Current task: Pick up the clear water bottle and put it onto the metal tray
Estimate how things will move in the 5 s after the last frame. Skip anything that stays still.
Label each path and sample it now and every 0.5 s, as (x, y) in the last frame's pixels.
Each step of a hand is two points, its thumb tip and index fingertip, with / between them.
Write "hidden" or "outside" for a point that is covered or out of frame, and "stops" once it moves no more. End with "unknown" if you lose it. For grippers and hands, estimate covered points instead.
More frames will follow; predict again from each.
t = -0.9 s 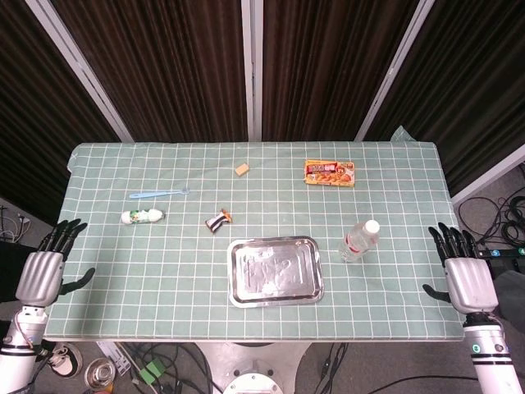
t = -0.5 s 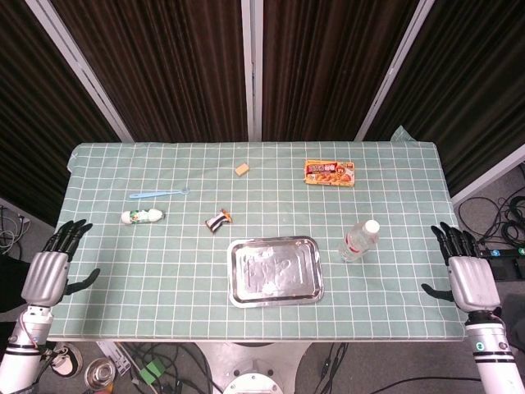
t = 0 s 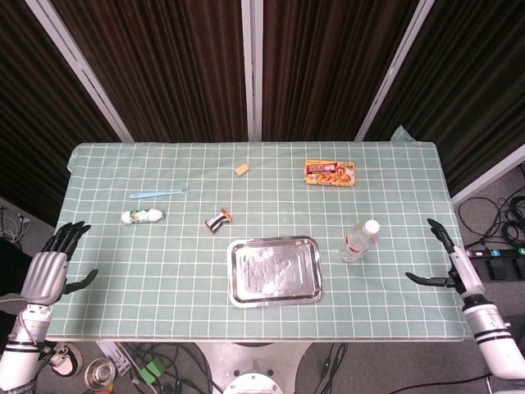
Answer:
clear water bottle: (359, 240) (359, 240) (357, 239) (349, 230) (356, 218) (358, 217) (339, 229) (309, 232) (343, 226) (366, 219) (341, 232)
left robot hand: (96, 271)/(90, 226) (94, 267)/(89, 222) (92, 265)/(86, 221) (93, 265)/(86, 221) (96, 266)/(88, 221) (95, 265)/(88, 220) (95, 266)/(88, 221) (94, 267)/(86, 222) (95, 268)/(87, 223) (95, 269)/(87, 224) (88, 269)/(79, 224)
right robot hand: (406, 274)/(428, 219) (368, 263)/(377, 213) (343, 255)/(350, 210) (331, 247)/(337, 220) (332, 233)/(334, 214) (336, 231)/(339, 214) (319, 244)/(321, 228) (292, 249)/(294, 231) (325, 242)/(327, 225) (345, 235)/(348, 218) (321, 246)/(325, 228)

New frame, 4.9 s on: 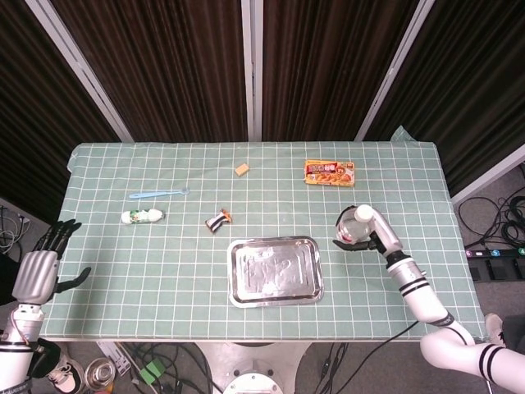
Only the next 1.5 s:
clear water bottle: (354, 227) (291, 253) (278, 268) (278, 270)
right robot hand: (333, 240)/(336, 225) (275, 269)/(279, 241) (271, 285)/(264, 237) (330, 275)/(318, 222)

